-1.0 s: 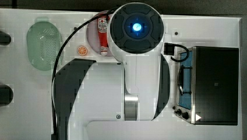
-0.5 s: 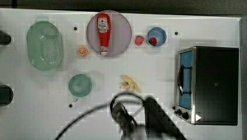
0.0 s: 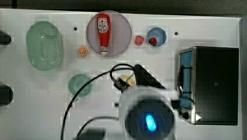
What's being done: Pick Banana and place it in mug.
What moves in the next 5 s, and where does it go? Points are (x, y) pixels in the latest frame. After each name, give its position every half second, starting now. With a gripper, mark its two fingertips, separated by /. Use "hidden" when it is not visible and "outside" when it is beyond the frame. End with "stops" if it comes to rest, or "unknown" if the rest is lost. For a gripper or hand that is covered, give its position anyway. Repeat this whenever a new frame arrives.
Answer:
peeled yellow banana: (130, 84) (130, 84) hidden hidden hidden (130, 82) (130, 75) hidden hidden (82, 87) hidden
gripper: (143, 106)/(124, 87) (140, 101)/(124, 90) (137, 85)/(121, 82) (139, 89)/(124, 87) (132, 82)/(125, 82) (135, 90)/(129, 89) (137, 77)/(127, 76) (98, 92)/(88, 90) (71, 105)/(63, 102) (79, 90)/(72, 87) (88, 92)/(76, 85)

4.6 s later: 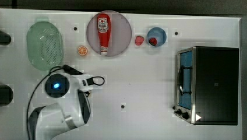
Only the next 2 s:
gripper: (81, 91)/(74, 88) (88, 92)/(75, 83) (94, 92)/(79, 80) (115, 77)/(97, 58) (149, 90)/(134, 65)

